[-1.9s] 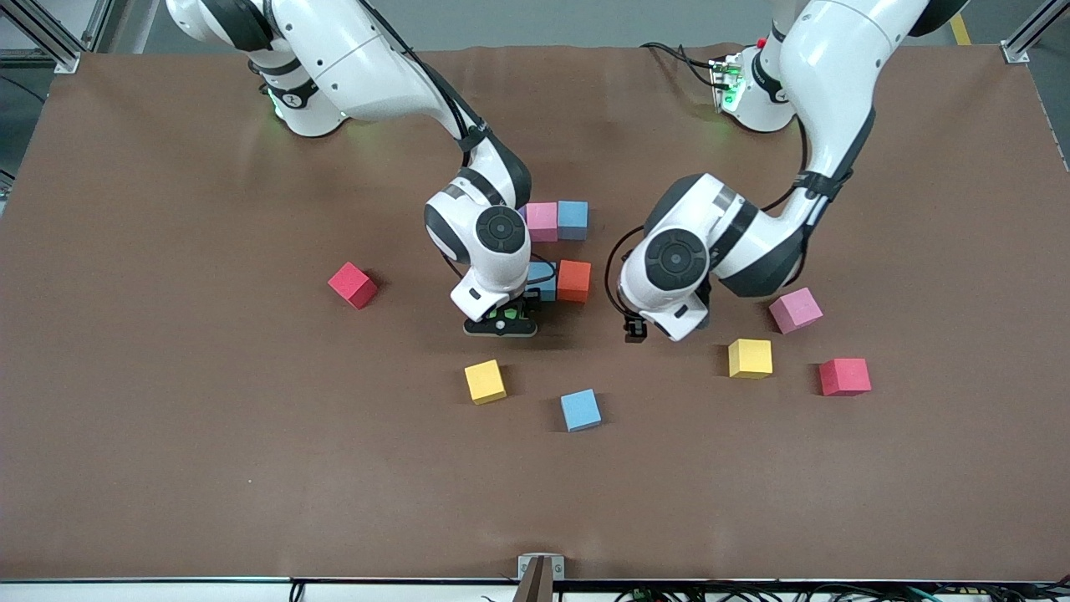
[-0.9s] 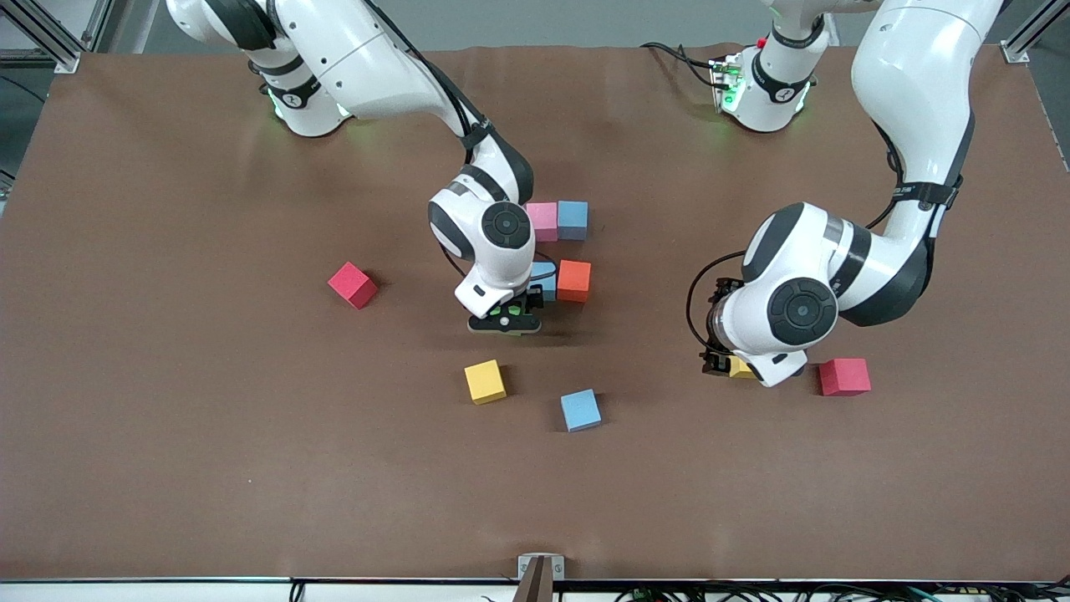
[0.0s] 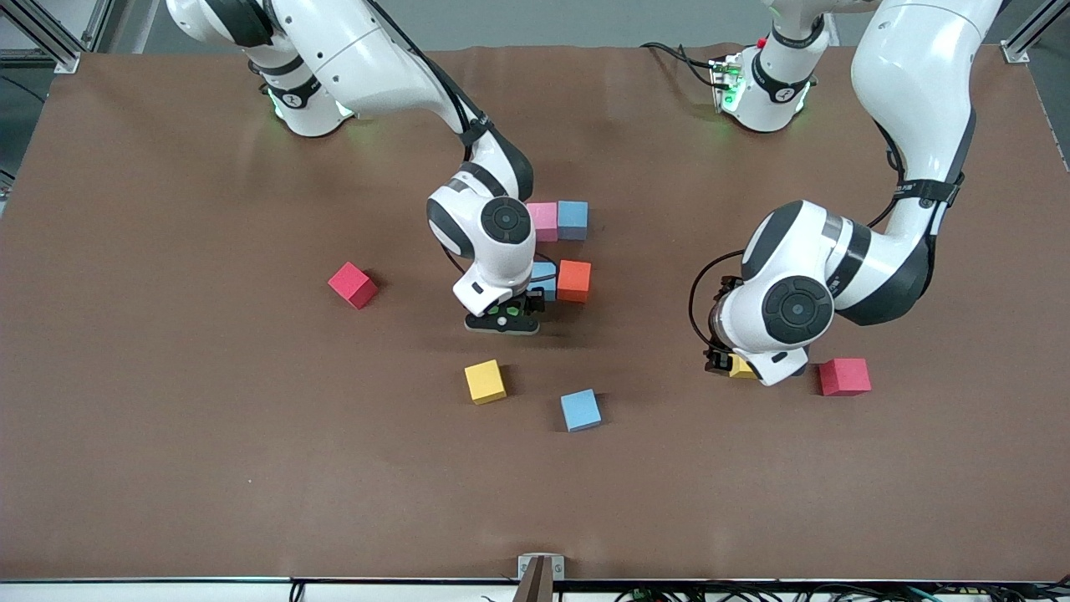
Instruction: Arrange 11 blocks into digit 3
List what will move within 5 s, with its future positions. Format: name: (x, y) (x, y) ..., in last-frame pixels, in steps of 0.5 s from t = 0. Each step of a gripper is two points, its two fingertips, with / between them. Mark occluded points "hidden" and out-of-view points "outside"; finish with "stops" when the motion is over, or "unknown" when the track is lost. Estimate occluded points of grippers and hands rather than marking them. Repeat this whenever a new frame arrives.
yellow block: (485, 381) (485, 381) (485, 381) (485, 381) (486, 381) (489, 381) (493, 379) (497, 375) hidden hidden (500, 363)
robot's left gripper: (710, 352)/(719, 302) (710, 352)/(719, 302) (711, 353)/(723, 304) (747, 361)/(771, 316) (755, 359)/(793, 327) (749, 356)/(795, 339) (746, 350)/(794, 348) (746, 357)/(792, 358) (736, 357)/(780, 359) (733, 356)/(773, 358) (735, 354)/(766, 356)
robot's right gripper: (481, 311)/(525, 314) (486, 320)/(530, 331) (483, 328)/(524, 351) (488, 344)/(519, 378) (458, 363)/(486, 399) (461, 370)/(485, 406) (476, 373)/(492, 394) (476, 375)/(500, 386) (475, 380)/(502, 378) (474, 377)/(500, 372) (482, 370)/(508, 364)

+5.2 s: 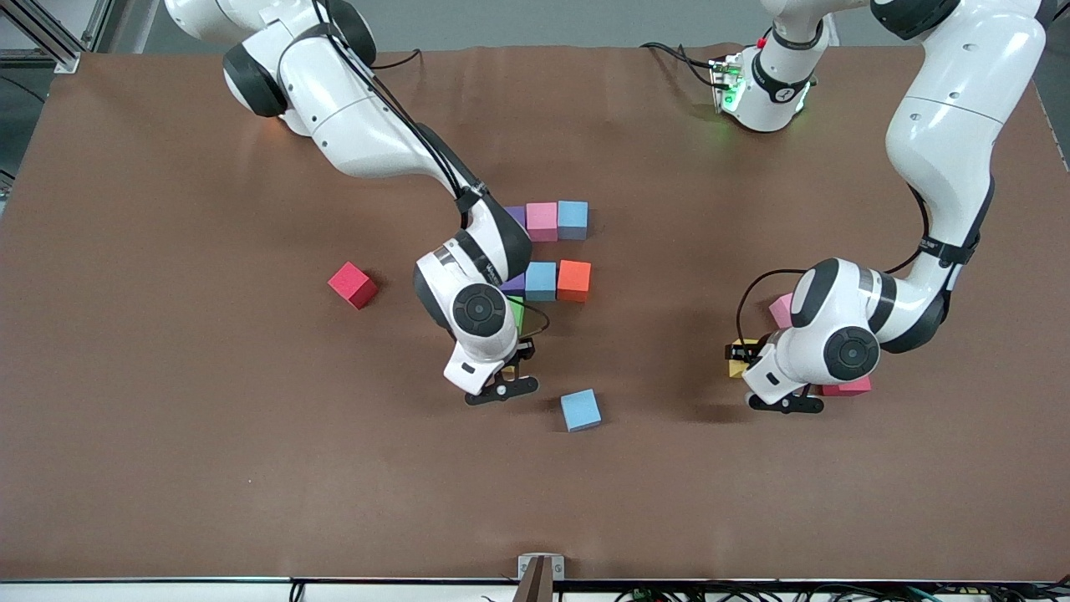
yellow block: (500, 363) (501, 357) (503, 351) (503, 346) stops
yellow block: (749, 358) (751, 359) (762, 364) (768, 367) (770, 370) (740, 363) (687, 353) (647, 350) (614, 350) (571, 351) (553, 349)
robot's left gripper: (735, 355)/(765, 356) (737, 356)/(764, 355) (747, 360)/(773, 359) (759, 365)/(788, 361) (761, 368)/(789, 363) (736, 369)/(762, 357) (681, 354)/(705, 338) (634, 355)/(652, 334) (604, 358)/(617, 334) (562, 364)/(568, 338) (543, 365)/(544, 339)
robot's right gripper: (485, 367)/(510, 361) (488, 363)/(513, 357) (491, 360)/(516, 353) (491, 355)/(516, 349) (491, 355)/(517, 348) (492, 355)/(517, 348) (486, 355)/(521, 345) (483, 355)/(525, 343) (456, 356)/(503, 345) (373, 377)/(424, 375) (330, 387)/(382, 388)

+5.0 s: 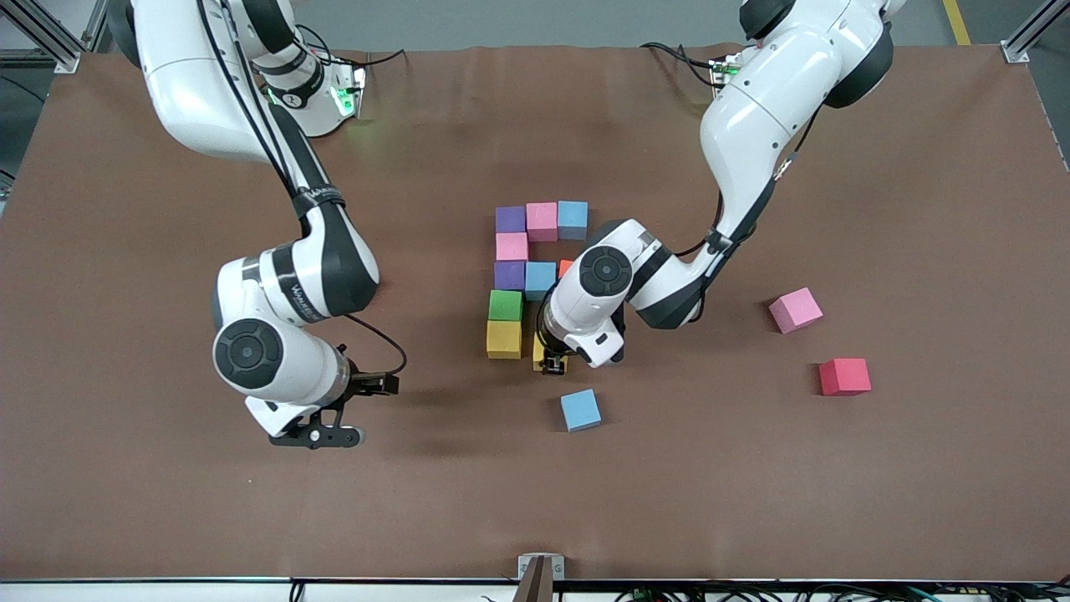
robot's left gripper: (544, 365)/(545, 340) (537, 359)/(537, 334) (536, 356)/(536, 331) (532, 353)/(533, 328) (532, 353)/(532, 328) (531, 355)/(532, 330) (530, 359)/(533, 324) (530, 366)/(534, 324) (545, 363)/(553, 318) (577, 384)/(608, 350) (578, 406)/(622, 394)
robot's right gripper: (333, 388)/(385, 389) (314, 382)/(367, 385) (313, 381)/(366, 383) (313, 381)/(365, 383) (305, 383)/(358, 385) (264, 380)/(320, 382) (218, 356)/(278, 359) (155, 320)/(219, 324) (124, 319)/(190, 318) (100, 303)/(168, 303) (97, 301)/(166, 301)

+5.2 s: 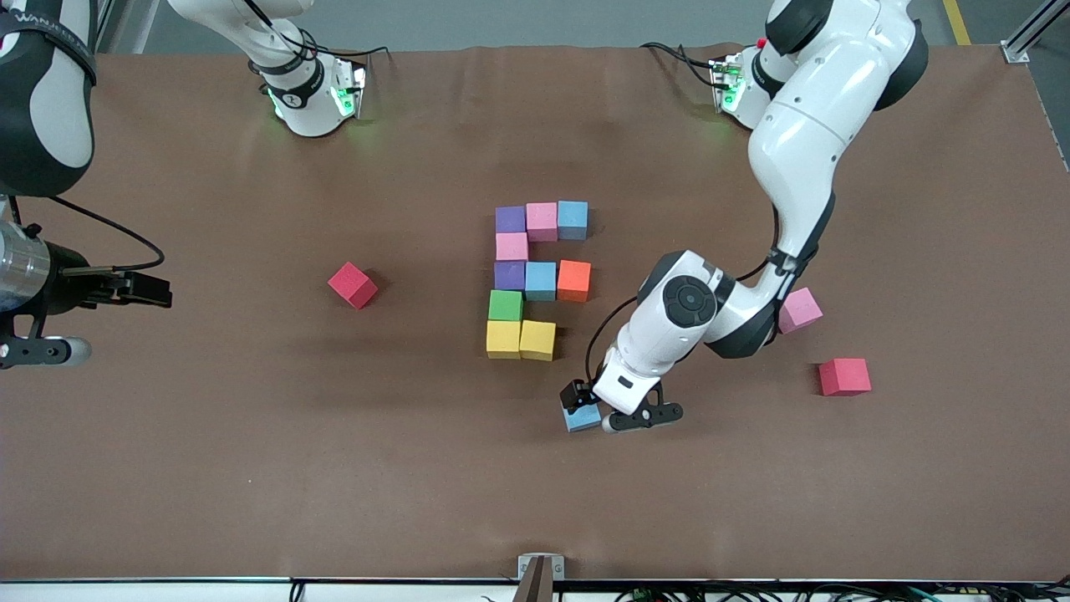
light blue block: (580, 410) (580, 410) (580, 410) (579, 412) (582, 416) (585, 402) (586, 385) (584, 369) (579, 357) (574, 349) (572, 347)
robot's left gripper: (571, 411)/(615, 404) (565, 418)/(607, 412) (552, 416)/(592, 410) (559, 420)/(591, 415) (565, 427)/(589, 421) (575, 413)/(597, 399) (584, 398)/(599, 375) (580, 387)/(585, 361) (581, 375)/(583, 349) (572, 364)/(571, 339) (572, 364)/(570, 339)
robot's right gripper: (99, 301)/(168, 300) (101, 301)/(169, 300) (99, 301)/(168, 300) (91, 294)/(161, 293) (81, 283)/(152, 282) (81, 265)/(152, 265) (73, 222)/(144, 222) (75, 206)/(146, 205) (70, 192)/(143, 191) (73, 185)/(143, 183) (58, 166)/(131, 165)

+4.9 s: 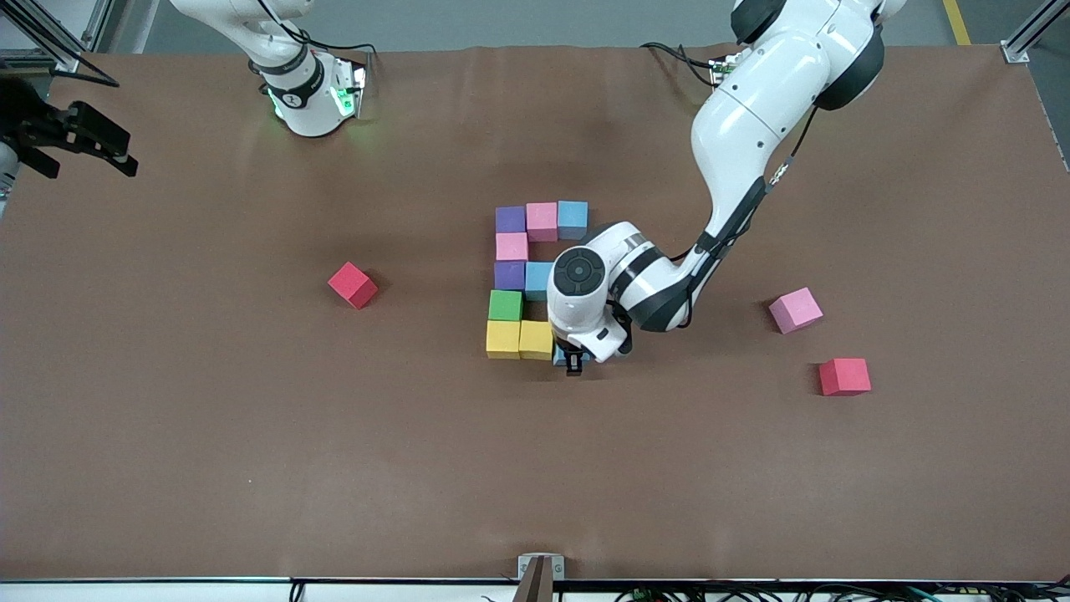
robot's left gripper: (572, 364)/(570, 339) (570, 362)/(569, 337) (571, 360)/(570, 335) (571, 362)/(570, 334) (571, 368)/(571, 327) (570, 367)/(570, 326) (565, 362)/(569, 321) (563, 362)/(568, 320) (566, 362)/(571, 319) (593, 359)/(607, 314) (663, 355)/(692, 309)

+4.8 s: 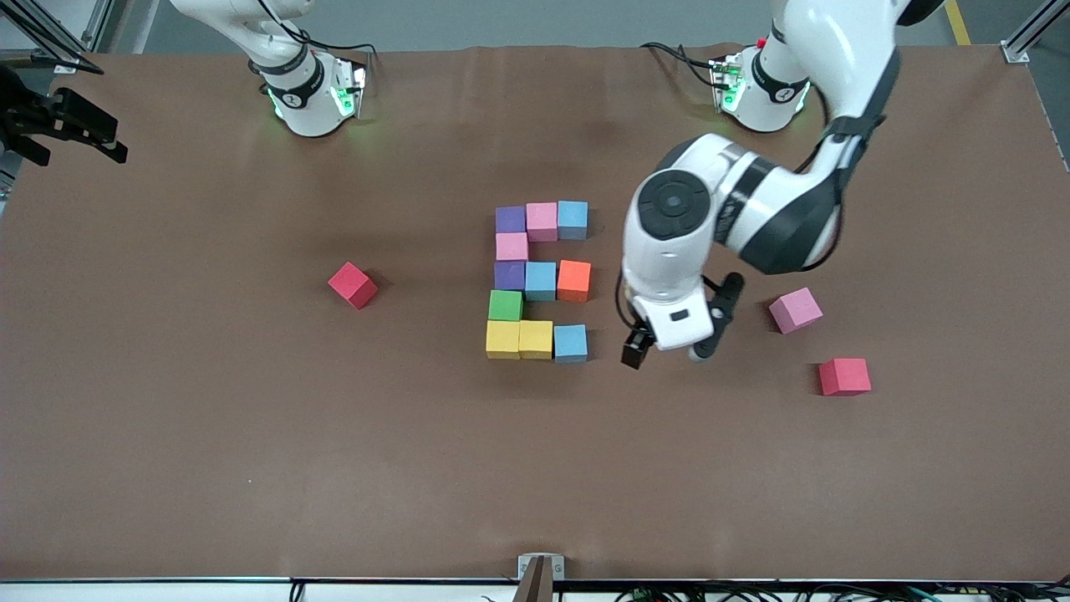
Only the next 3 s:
robot's left gripper: (635, 358)/(657, 310) (719, 340)/(763, 300) (818, 287)/(881, 263) (872, 221)/(943, 212) (855, 198)/(923, 191) (866, 193)/(935, 185) (890, 187)/(962, 185)

